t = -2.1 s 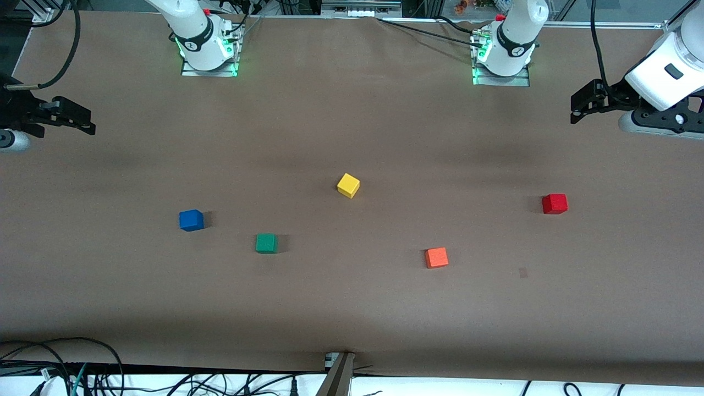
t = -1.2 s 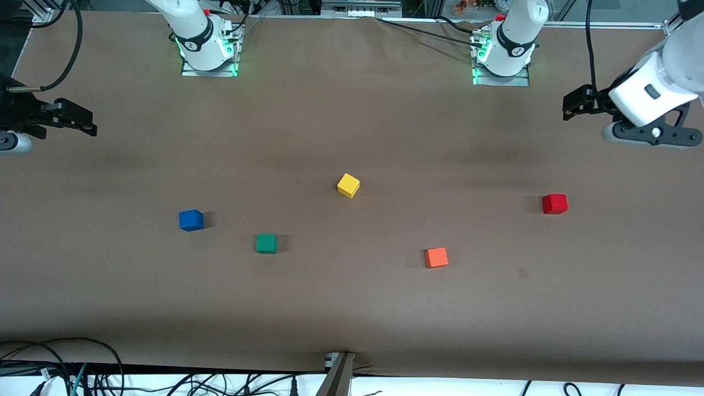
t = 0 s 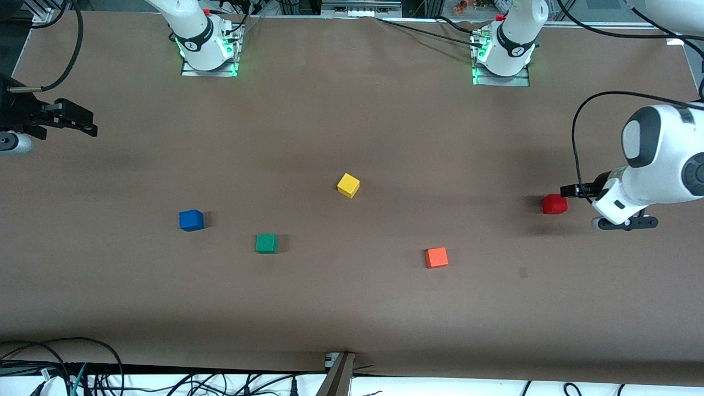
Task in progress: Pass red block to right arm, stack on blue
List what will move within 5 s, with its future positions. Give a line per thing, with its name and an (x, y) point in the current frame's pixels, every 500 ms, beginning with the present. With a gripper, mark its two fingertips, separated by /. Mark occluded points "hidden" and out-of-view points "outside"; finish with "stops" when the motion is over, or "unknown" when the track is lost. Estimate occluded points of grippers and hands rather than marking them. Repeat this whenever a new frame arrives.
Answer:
red block: (554, 204) (554, 204) (554, 204) (553, 204) (552, 205) (538, 208) (505, 209) (458, 205) (407, 203) (358, 202) (327, 199)
robot's left gripper: (563, 193)/(597, 191) (548, 202)/(580, 204) (545, 204)/(575, 207) (542, 201)/(570, 204) (544, 204)/(561, 206) (528, 202)/(546, 206) (497, 201)/(509, 213) (448, 194)/(455, 211) (404, 193)/(406, 215) (352, 192)/(353, 215) (321, 190)/(325, 213)
robot's right gripper: (47, 135)/(94, 132) (47, 135)/(94, 132) (47, 135)/(94, 132) (48, 135)/(94, 132) (48, 135)/(95, 133) (67, 147)/(111, 143) (110, 160)/(146, 154) (178, 175)/(198, 168) (231, 193)/(236, 190) (282, 204)/(280, 206) (312, 206)/(311, 209)

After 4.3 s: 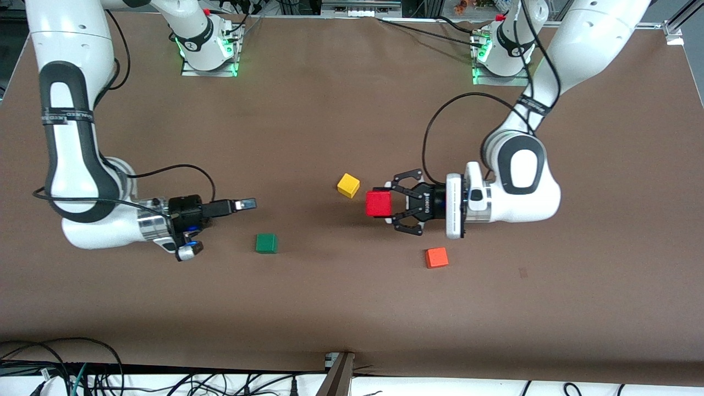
red block: (378, 204) (334, 200) (323, 199) (320, 199) (320, 199) (318, 201) (314, 203) (289, 208) (242, 212) (204, 212) (192, 213)
robot's left gripper: (372, 192)/(373, 215) (328, 190)/(331, 213) (318, 190)/(322, 213) (315, 189)/(319, 212) (314, 190)/(319, 213) (314, 190)/(319, 213) (316, 182)/(324, 222) (317, 182)/(326, 223) (322, 175)/(332, 216) (362, 161)/(368, 201) (421, 138)/(429, 173)
robot's right gripper: (258, 202)/(257, 202) (301, 206)/(300, 210) (311, 206)/(310, 210) (311, 202)/(309, 207) (316, 200)/(315, 204) (323, 200)/(324, 203) (321, 202)/(322, 204) (287, 213)/(291, 214) (235, 215)/(249, 212) (186, 215)/(205, 212) (176, 221)/(195, 218)

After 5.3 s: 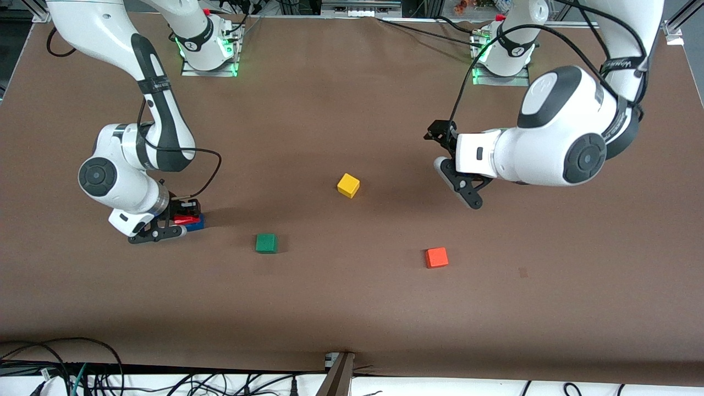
robot's left gripper: (428, 136)/(449, 163) (483, 149)/(522, 163) (550, 161)/(599, 168) (568, 153)/(618, 157) (601, 138)/(650, 136) (581, 126)/(629, 125) (578, 126)/(625, 126) (577, 126)/(625, 126) (577, 126)/(624, 126) (572, 124)/(619, 125) (571, 124)/(618, 124)
robot's right gripper: (177, 219)/(195, 216) (174, 218)/(192, 215) (173, 219)/(191, 216) (173, 218)/(191, 216) (174, 219)/(192, 216) (173, 219)/(192, 216) (156, 216)/(188, 212) (134, 204)/(169, 198) (98, 176)/(138, 171) (63, 142)/(106, 135) (21, 102)/(71, 98)

